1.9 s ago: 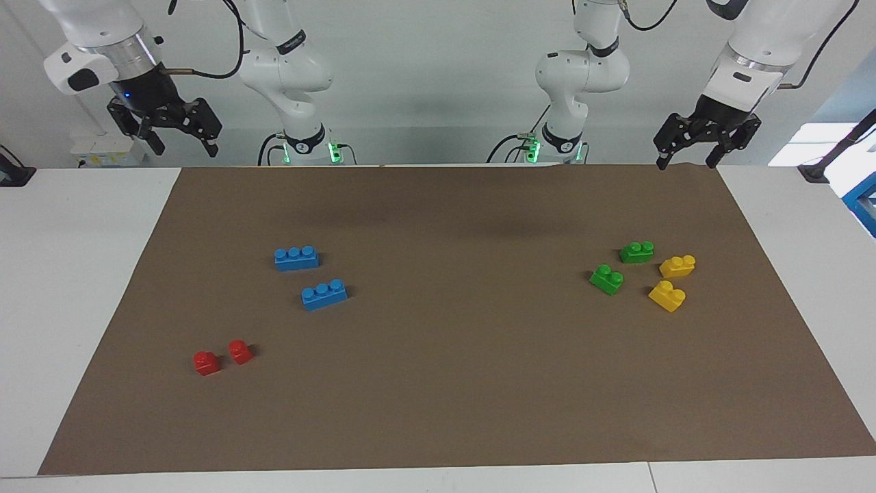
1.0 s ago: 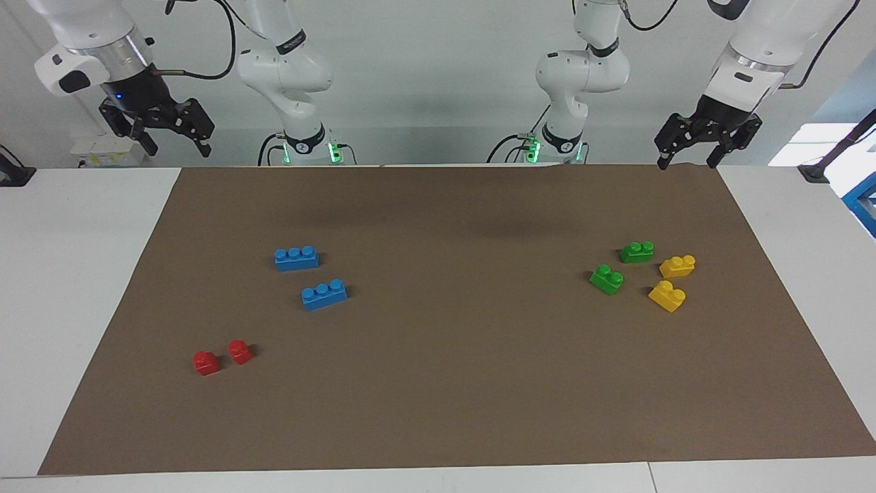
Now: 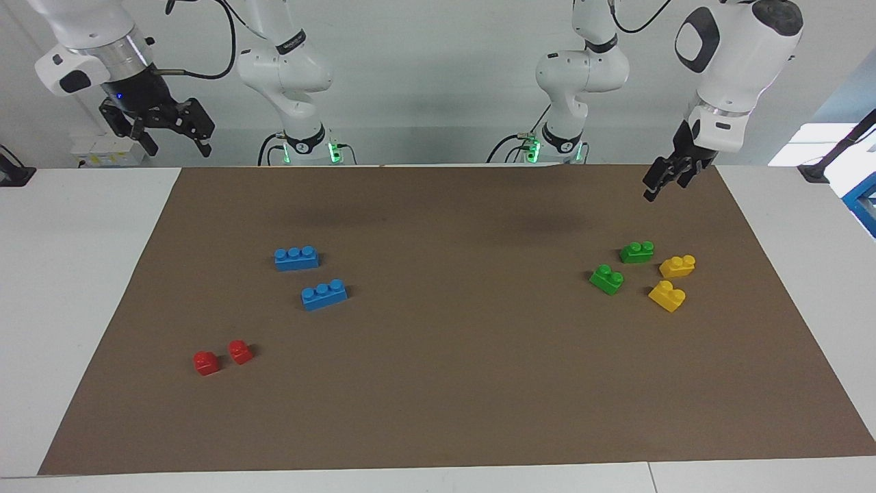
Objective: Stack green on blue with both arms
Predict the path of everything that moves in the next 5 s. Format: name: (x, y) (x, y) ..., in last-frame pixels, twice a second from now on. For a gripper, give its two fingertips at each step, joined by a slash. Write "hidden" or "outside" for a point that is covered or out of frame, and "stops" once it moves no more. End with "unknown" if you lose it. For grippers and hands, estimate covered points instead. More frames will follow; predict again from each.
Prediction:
green brick: (606, 279) (606, 279) (606, 279) (606, 279) (606, 279) (606, 280) (606, 281) (607, 277) (608, 268) (588, 227) (572, 211)
robot's left gripper: (651, 199)/(680, 186) (632, 241)/(647, 219) (618, 271)/(631, 247) (618, 285)/(629, 261) (614, 292)/(624, 267) (611, 296)/(620, 273) (615, 294)/(618, 285) (617, 294)/(621, 284) (615, 270)/(619, 260) (599, 237)/(599, 225) (586, 222)/(584, 210)
robot's right gripper: (156, 152)/(206, 153) (172, 154)/(212, 165) (215, 177)/(227, 206) (253, 225)/(255, 259) (285, 261)/(298, 291) (298, 277)/(312, 307) (302, 284)/(314, 314) (303, 282)/(314, 311) (300, 286)/(311, 314) (303, 291)/(310, 310) (308, 295)/(312, 306)

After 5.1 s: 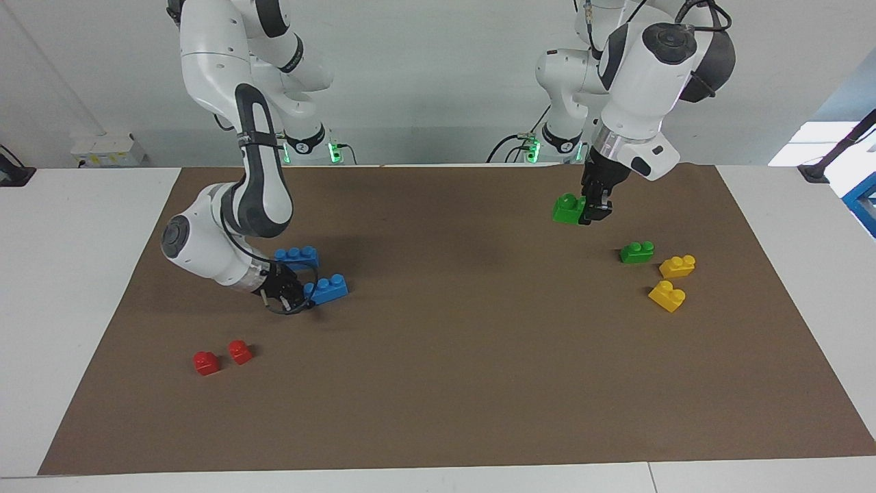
long blue brick: (326, 290) (392, 256) (475, 251) (471, 264) (463, 268) stops
green brick: (569, 210) (568, 208) (568, 208) (556, 210) (523, 217) (498, 229) (479, 243) (468, 252) (465, 258) stops
robot's left gripper: (584, 222)/(582, 210) (583, 222)/(581, 209) (583, 221)/(581, 209) (581, 222)/(579, 210) (539, 228)/(537, 217) (513, 238)/(509, 227) (493, 254)/(489, 244) (482, 259)/(478, 249) (478, 266)/(475, 256) (478, 270)/(475, 261) (479, 274)/(476, 258)
robot's right gripper: (311, 292)/(316, 303) (378, 254)/(382, 266) (458, 251)/(460, 263) (452, 265)/(455, 276) (446, 267)/(449, 277) (441, 273)/(444, 283) stops

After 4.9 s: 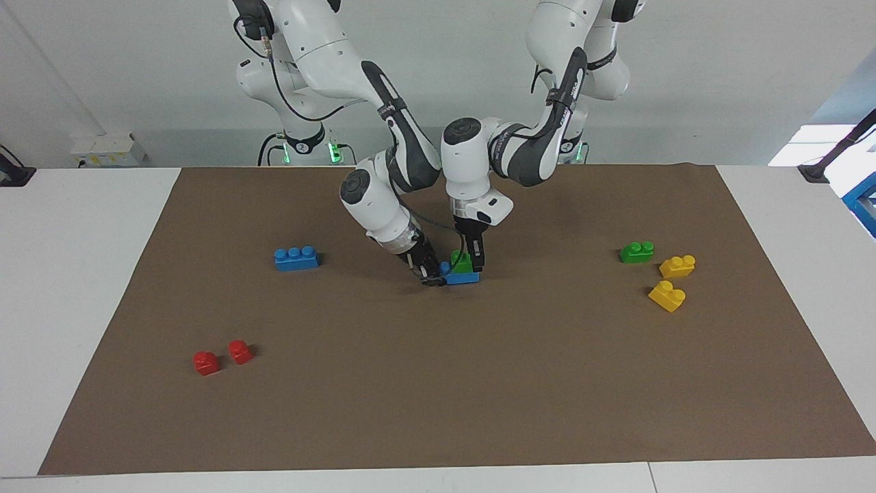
robot's left gripper: (478, 272)/(475, 260) (485, 277)/(481, 251) (537, 280)/(535, 252) (594, 278)/(600, 250) (658, 237)/(681, 216) (679, 205)/(712, 190) (670, 185)/(711, 178) (658, 181)/(701, 175) stops
robot's right gripper: (442, 274)/(444, 284) (442, 274)/(444, 284) (442, 274)/(444, 284) (442, 274)/(444, 284) (439, 272)/(442, 290) (434, 269)/(439, 294) (432, 268)/(438, 295) (431, 268)/(437, 295) (415, 269)/(423, 296) (413, 269)/(421, 296) (377, 267)/(388, 295)

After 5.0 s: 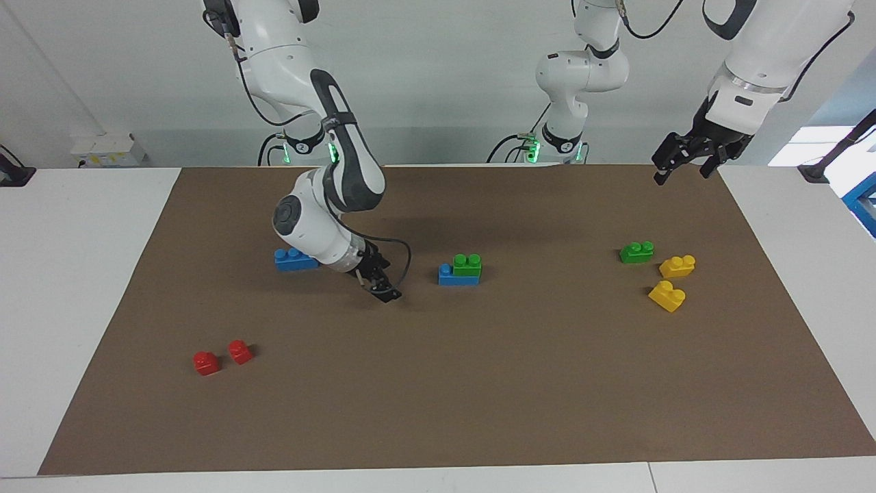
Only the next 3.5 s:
robot's right gripper: (373, 267)/(385, 295) (328, 249)/(351, 273) (263, 208)/(300, 221) (210, 153)/(258, 157) (189, 153)/(236, 158) (169, 160)/(217, 169) (157, 159)/(205, 169) (154, 165)/(203, 175)

